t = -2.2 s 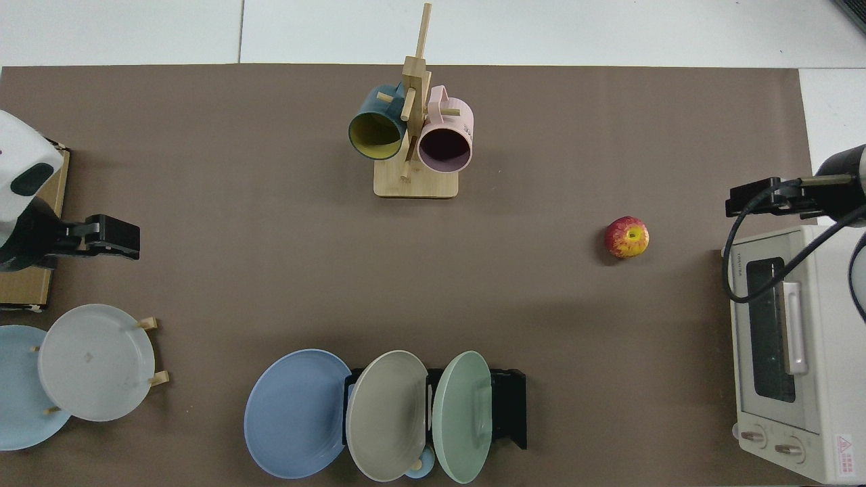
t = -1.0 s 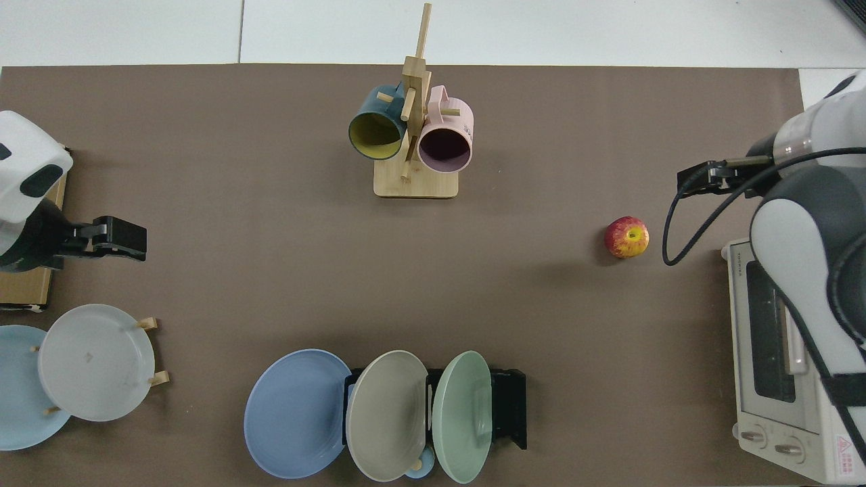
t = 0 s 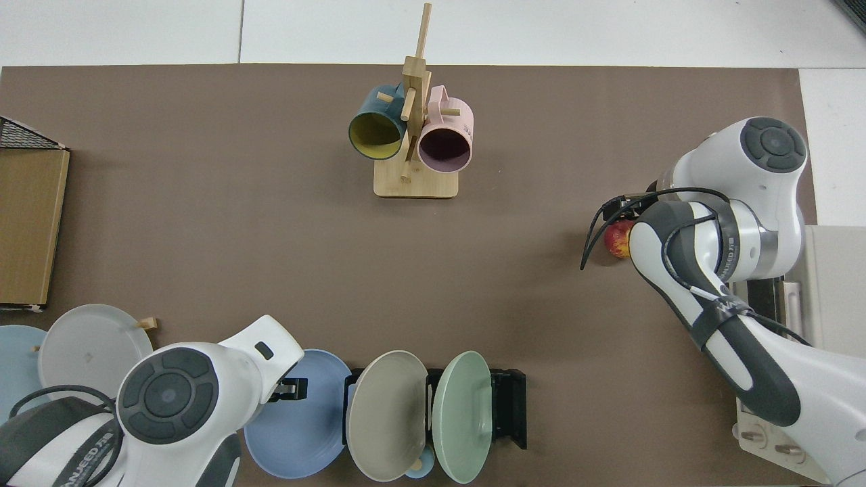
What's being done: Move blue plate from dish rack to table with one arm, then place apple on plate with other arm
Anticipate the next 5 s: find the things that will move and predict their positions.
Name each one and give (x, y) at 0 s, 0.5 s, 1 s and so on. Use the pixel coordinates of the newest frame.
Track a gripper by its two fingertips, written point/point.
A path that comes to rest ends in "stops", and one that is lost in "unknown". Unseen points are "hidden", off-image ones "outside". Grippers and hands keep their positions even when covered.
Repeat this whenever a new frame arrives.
blue plate: (299, 413) (299, 413) (296, 418) (298, 426) (307, 420) (292, 327) (331, 237) (396, 245) (427, 271) stops
red-yellow apple: (626, 237) (626, 237) (629, 234) (640, 229) (681, 219) (716, 215) (716, 216) (715, 216) (713, 217) (697, 219) (659, 227)
robot's left gripper: (288, 389)/(226, 390) (299, 404)/(242, 404) (280, 405)/(261, 405) (283, 407)/(273, 407) (290, 413)/(280, 412) (252, 306)/(241, 307) (282, 223)/(276, 228) (373, 255)/(368, 261) (396, 275)/(390, 280) (393, 272)/(380, 282) (396, 267)/(369, 289)
robot's right gripper: (661, 220)/(613, 220) (652, 233)/(605, 233) (643, 235)/(609, 235) (652, 221)/(615, 222) (698, 216)/(655, 216) (730, 210)/(682, 210) (729, 211)/(681, 211) (728, 211)/(681, 211) (728, 212)/(680, 211) (713, 212)/(665, 213) (669, 217)/(622, 223)

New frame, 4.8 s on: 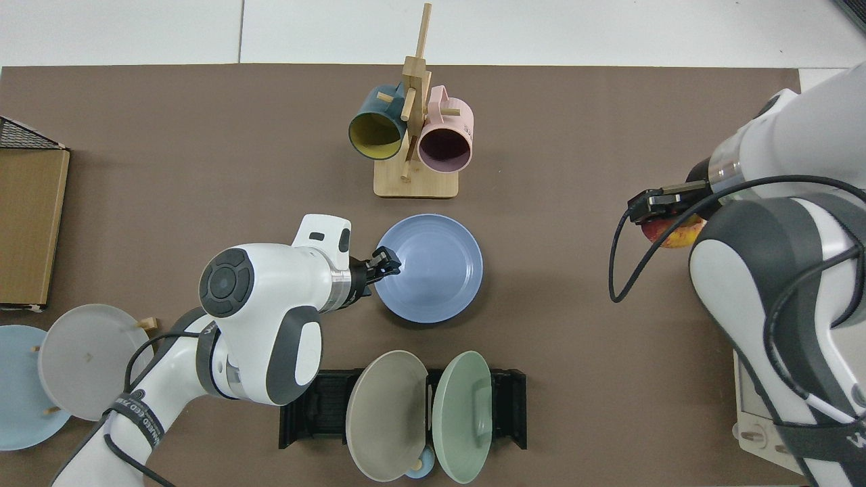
red-yellow apple: (675, 222) (632, 236) (592, 258) (536, 280) (464, 289) hidden (418, 276) stops
robot's left gripper: (397, 269)/(371, 289) (370, 265)/(332, 289) (267, 269)/(207, 288) (145, 283)/(73, 295) (127, 285)/(52, 295) (130, 283)/(55, 294) (130, 283)/(55, 293) (131, 283)/(56, 293) (130, 271)/(55, 281) stops
robot's right gripper: (687, 215)/(639, 219) (643, 226)/(596, 234) (608, 242)/(562, 254) (544, 275)/(500, 293) (474, 279)/(435, 296) (438, 268)/(403, 281) (438, 260)/(393, 277) (460, 245)/(408, 263) (561, 244)/(501, 267) (707, 220)/(645, 225) (797, 218)/(730, 217)

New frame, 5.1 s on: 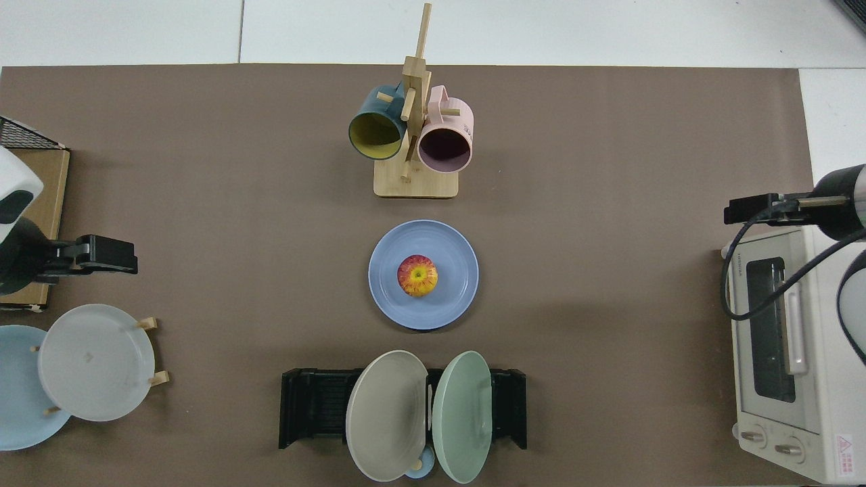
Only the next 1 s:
robot's right gripper: (798, 218)/(731, 217) (775, 228)/(706, 224) (789, 224)/(721, 217)

